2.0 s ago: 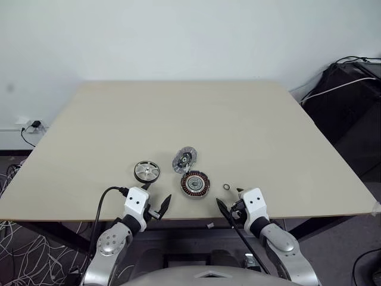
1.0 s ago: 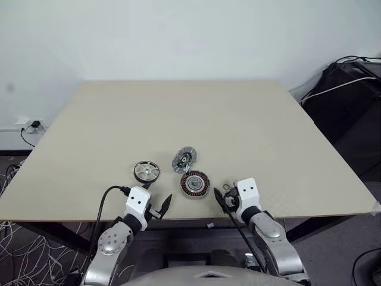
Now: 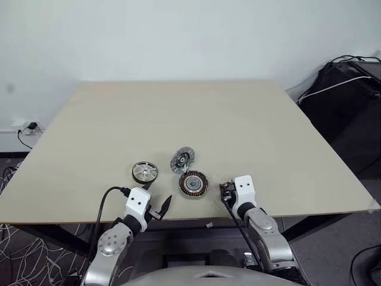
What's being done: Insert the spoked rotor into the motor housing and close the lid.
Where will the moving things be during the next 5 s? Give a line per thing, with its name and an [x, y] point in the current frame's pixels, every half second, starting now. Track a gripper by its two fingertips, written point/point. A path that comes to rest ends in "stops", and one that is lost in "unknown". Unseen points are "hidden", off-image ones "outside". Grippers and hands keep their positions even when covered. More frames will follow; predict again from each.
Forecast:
small metal ring: [224, 187] [213, 174] hidden hidden hidden hidden hidden hidden hidden [193, 183] [193, 183]
left gripper: [151, 183]/[172, 195] [151, 182]/[172, 194] [151, 183]/[172, 194] [151, 183]/[172, 195] [151, 183]/[172, 195] [151, 183]/[172, 195] [151, 184]/[171, 195] [152, 183]/[172, 194] [152, 184]/[173, 195] [152, 185]/[172, 196] [150, 183]/[166, 190]
right gripper: [220, 185]/[226, 184] [209, 173]/[215, 171] [201, 177]/[207, 174] [193, 181]/[199, 178] [189, 182]/[194, 179] [189, 177]/[195, 173] [191, 182]/[196, 178] [191, 184]/[196, 180] [190, 185]/[196, 180] [191, 183]/[197, 177] [201, 182]/[206, 178]

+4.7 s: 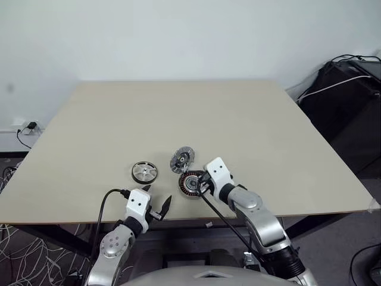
spoked rotor: [145, 172] [145, 172] [145, 172] [145, 166] [143, 151] [169, 156] [190, 173] [195, 178] [196, 180] [195, 181] [194, 183]
left gripper: [151, 185]/[171, 195] [149, 182]/[162, 186] [147, 179]/[152, 177] [144, 173]/[146, 168] [141, 161]/[143, 156] [163, 166]/[165, 162] [183, 182]/[185, 177] [189, 186]/[191, 182] [190, 186]/[193, 181] [185, 181]/[187, 176] [174, 177]/[175, 174]
right gripper: [197, 182]/[203, 176] [203, 182]/[208, 179] [210, 183]/[214, 181] [214, 183]/[217, 182] [217, 185]/[219, 184] [219, 188]/[221, 187] [220, 190]/[223, 189] [220, 190]/[222, 189] [220, 189]/[222, 188] [219, 188]/[222, 187] [215, 186]/[217, 184]

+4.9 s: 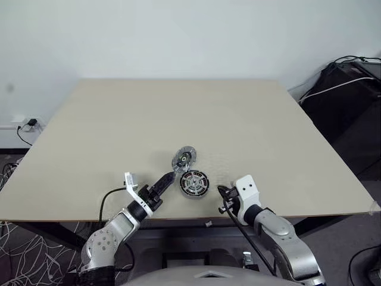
spoked rotor: [194, 183] [194, 183] [194, 183] [194, 183] [194, 183] [194, 183] [194, 183] [193, 184] [208, 176] [205, 181] [201, 181]
round motor housing: [194, 185] [194, 185] [194, 185] [194, 185] [194, 185] [194, 185] [194, 184] [193, 184] [207, 178] [204, 182] [200, 183]
round gray motor lid: [184, 160] [184, 160] [184, 160] [184, 160] [184, 160] [184, 160] [184, 161] [185, 162] [219, 153] [218, 160] [215, 161]
left gripper: [174, 175]/[175, 172] [173, 184]/[174, 182] [172, 192]/[173, 192] [172, 189]/[174, 190] [174, 189]/[175, 190] [175, 188]/[176, 189] [176, 189]/[177, 190] [176, 189]/[177, 190] [177, 189]/[179, 191] stops
right gripper: [217, 187]/[220, 185] [204, 183]/[207, 181] [192, 179]/[195, 177] [195, 178]/[198, 172] [201, 200]/[206, 172] [205, 206]/[207, 176] [202, 203]/[205, 176] [199, 198]/[202, 175] [201, 188]/[213, 168] [195, 191]/[205, 170] [179, 185]/[191, 167]

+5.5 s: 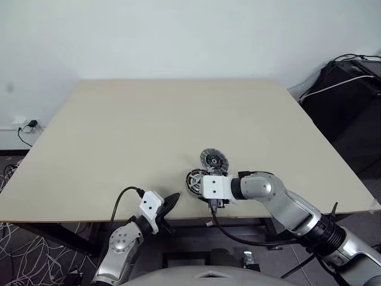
spoked rotor: [199, 182] [201, 182] [202, 180] [204, 179] [201, 179] [201, 182] [189, 180] stops
round motor housing: [199, 184] [201, 184] [202, 182] [203, 180] [199, 180] [198, 183] [189, 182] stops
round gray motor lid: [214, 161] [216, 161] [221, 164] [226, 167] [225, 175] [223, 182] [213, 173] stops
right gripper: [198, 198]/[205, 172] [208, 197]/[210, 178] [209, 196]/[212, 176] [210, 194]/[214, 173] [200, 194]/[205, 171] [195, 197]/[201, 172] [184, 191]/[193, 170] [155, 172]/[167, 158] [211, 132]/[213, 130] [226, 172]/[228, 170] [209, 157]/[211, 155]

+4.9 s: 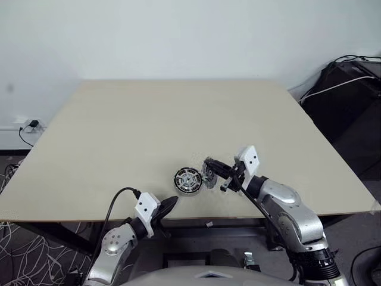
round gray motor lid: [210, 172] [210, 172] [204, 172] [198, 172] [189, 176] [187, 181] stops
right gripper: [204, 161]/[207, 159] [226, 140]/[228, 139] [212, 152]/[214, 150] [198, 164]/[199, 162] [187, 171]/[189, 169] [182, 175]/[185, 173] [183, 179]/[188, 172] [182, 181]/[189, 171] [181, 184]/[190, 170] stops

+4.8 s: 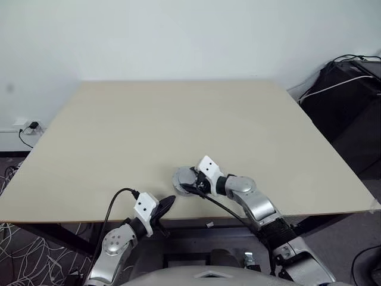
left gripper: [175, 195]/[176, 196] [175, 196]/[177, 197] [172, 190]/[174, 191] [162, 173]/[163, 174] [164, 166]/[164, 167] [177, 171]/[177, 173] [181, 172]/[181, 174] stops
right gripper: [180, 186]/[190, 168] [182, 185]/[192, 169] [182, 185]/[192, 169] [181, 185]/[191, 169] [181, 185]/[190, 169] [181, 185]/[190, 169] [181, 186]/[190, 169] [181, 186]/[190, 169] [186, 173]/[199, 158] [196, 166]/[210, 156] [193, 174]/[202, 169]

